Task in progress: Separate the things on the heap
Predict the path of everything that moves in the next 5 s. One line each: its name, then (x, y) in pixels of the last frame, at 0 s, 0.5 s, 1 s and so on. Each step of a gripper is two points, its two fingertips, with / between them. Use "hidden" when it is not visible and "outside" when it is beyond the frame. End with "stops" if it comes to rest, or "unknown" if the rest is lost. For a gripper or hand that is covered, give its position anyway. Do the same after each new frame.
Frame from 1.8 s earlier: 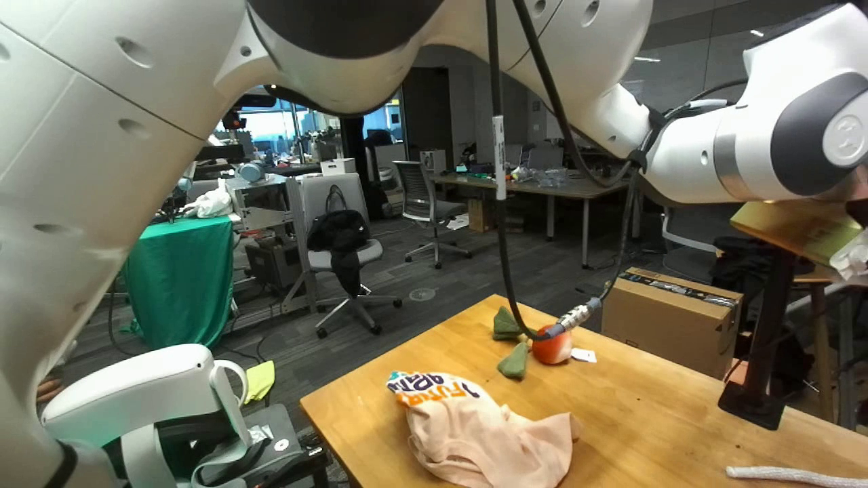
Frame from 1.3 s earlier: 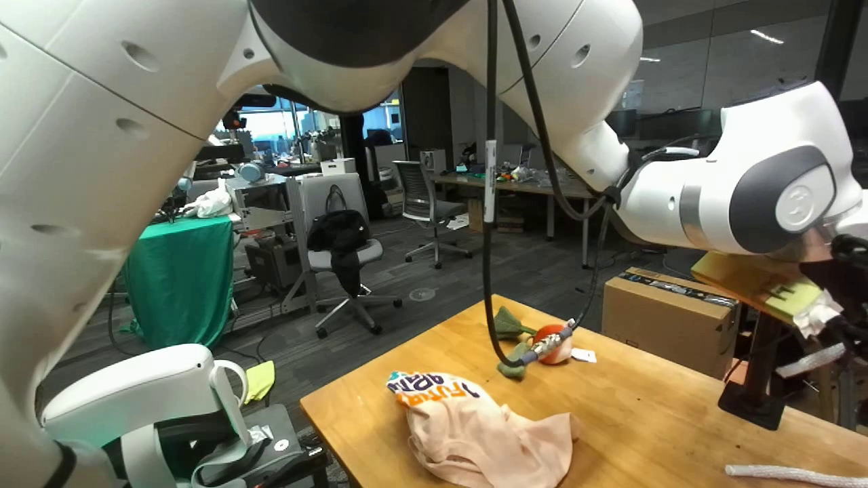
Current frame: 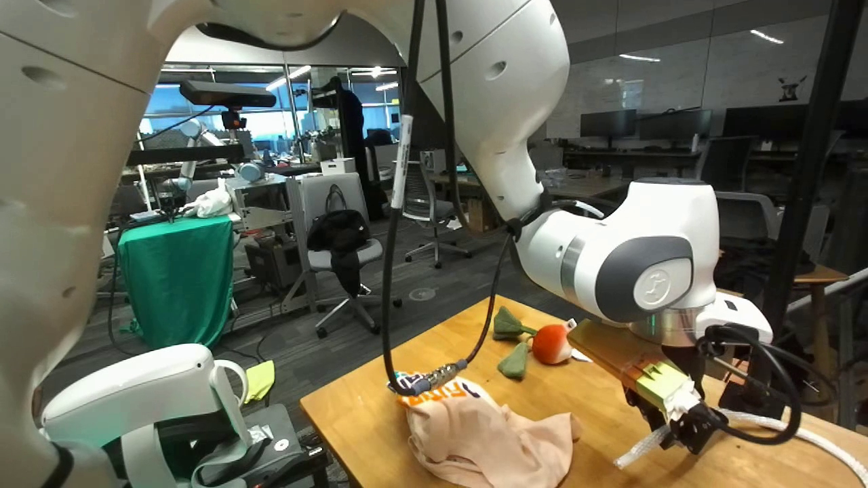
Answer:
white rope: (797, 434) (776, 434) (822, 442) (790, 413) (801, 421) (823, 438) (774, 429) (781, 437) stops
gripper: (669, 449)/(662, 444) (680, 478)/(673, 471) (737, 423)/(728, 417) (756, 295)/(749, 291) (782, 350)/(774, 346) (759, 444)/(752, 437) (690, 477)/(683, 471) outside outside/(683, 484) outside/(726, 458) outside/(809, 455)

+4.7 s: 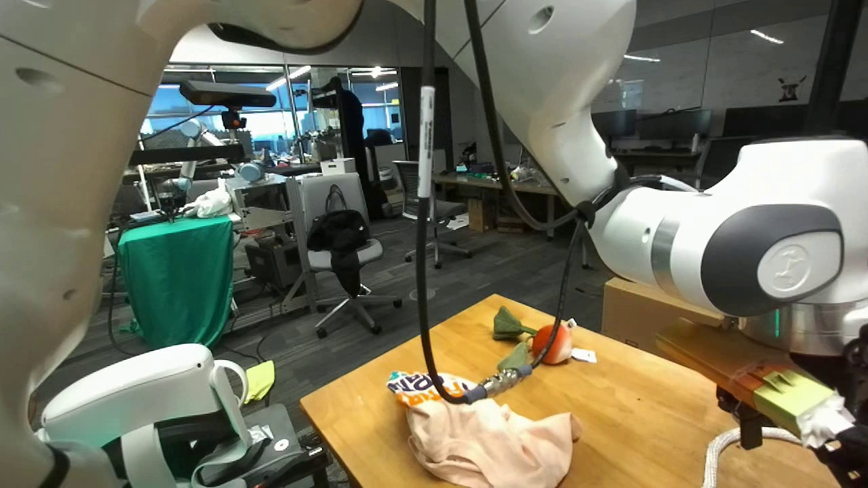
gripper: outside/(755, 450) outside/(826, 466) outside outside outside outside outside outside outside outside outside

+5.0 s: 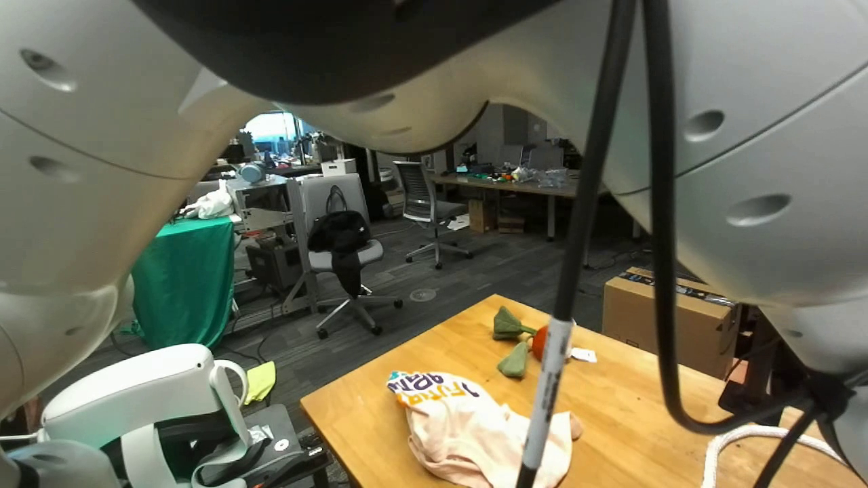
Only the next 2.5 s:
gripper: outside outside outside/(759, 429) (696, 305)/(618, 252) (564, 170)/(496, 136) (567, 131)/(500, 112)

